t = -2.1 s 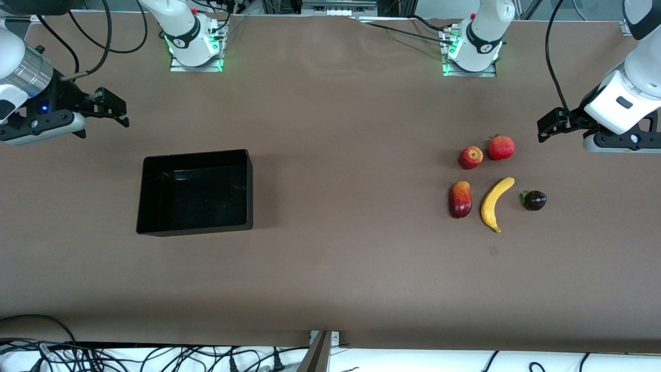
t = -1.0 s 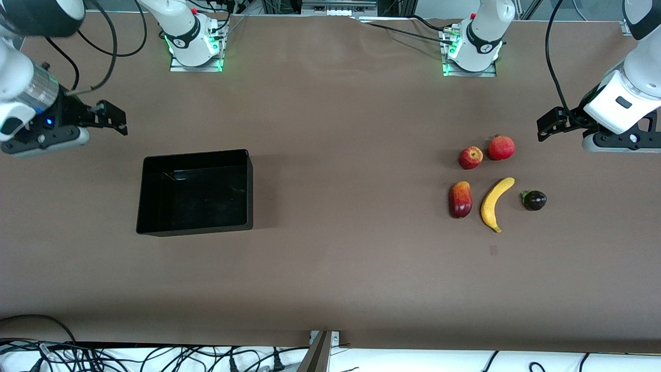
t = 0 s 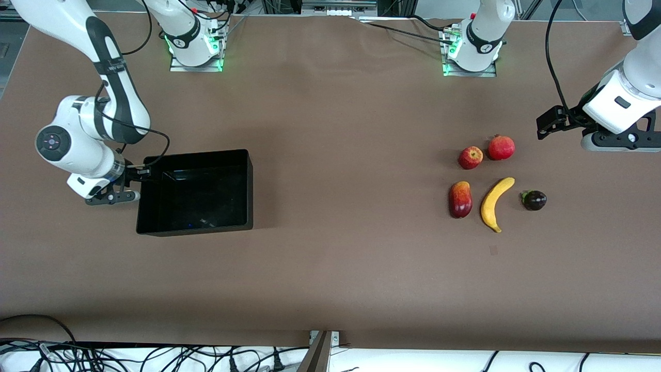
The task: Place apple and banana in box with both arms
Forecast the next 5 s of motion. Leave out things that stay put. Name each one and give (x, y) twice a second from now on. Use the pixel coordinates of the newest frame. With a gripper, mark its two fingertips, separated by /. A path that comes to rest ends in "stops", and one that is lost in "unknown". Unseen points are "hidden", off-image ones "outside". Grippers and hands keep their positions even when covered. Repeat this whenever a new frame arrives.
black box: (195, 192) (195, 192) (246, 192) (299, 191) (345, 186) (390, 180) (402, 174) stops
red apple: (471, 157) (471, 157) (471, 157) (471, 157) (471, 157) (471, 157) (471, 157) (471, 157) (474, 156) (481, 153) (485, 152)
robot's left gripper: (540, 136)/(581, 136) (539, 135)/(581, 136) (540, 135)/(581, 136) (540, 135)/(581, 135) (538, 131)/(579, 131) (514, 139)/(550, 142) (490, 149)/(518, 162) (468, 146)/(491, 161) (459, 149)/(482, 163) (463, 153)/(480, 163) (466, 148)/(488, 154)
robot's right gripper: (129, 183)/(156, 180) (142, 184)/(151, 183) (158, 191)/(159, 191) (240, 178)/(242, 178) (310, 160)/(311, 160) (348, 159)/(349, 159) (347, 162)/(348, 162) (344, 163)/(350, 162) (307, 174)/(334, 170) (215, 165)/(252, 159) (141, 128)/(180, 123)

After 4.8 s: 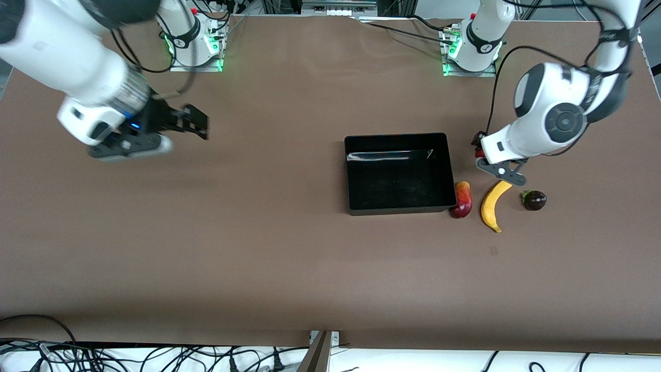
red apple: (485, 152) hidden hidden hidden (415, 159) (415, 159) (415, 159) (415, 159) (415, 159) hidden hidden
yellow banana: (495, 204) (495, 204) (495, 204) (495, 204) (495, 204) (495, 204) (500, 202) (500, 196) (435, 170) (395, 170) (377, 174)
robot's left gripper: (477, 148)/(498, 157) (432, 155)/(454, 158) (406, 160)/(425, 163) (410, 160)/(438, 162) (487, 175)/(517, 184) (489, 192)/(512, 208) (486, 192)/(495, 199) (497, 185)/(506, 191) (419, 165)/(429, 168) (370, 163)/(380, 164) (371, 171)/(387, 173)
robot's right gripper: (165, 141)/(203, 135) (128, 118)/(167, 113) (108, 122)/(147, 117) (96, 120)/(136, 115) (87, 126)/(128, 122) (86, 134)/(128, 130) (87, 139)/(129, 135) stops

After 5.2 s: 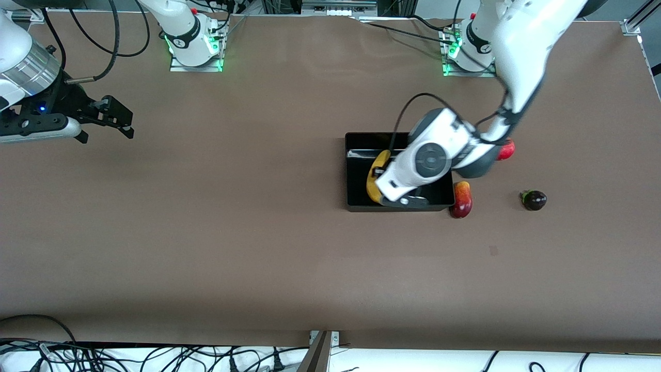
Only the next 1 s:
robot's left gripper: (381, 176)/(406, 177) (457, 176)/(493, 177) (529, 143)/(571, 144)

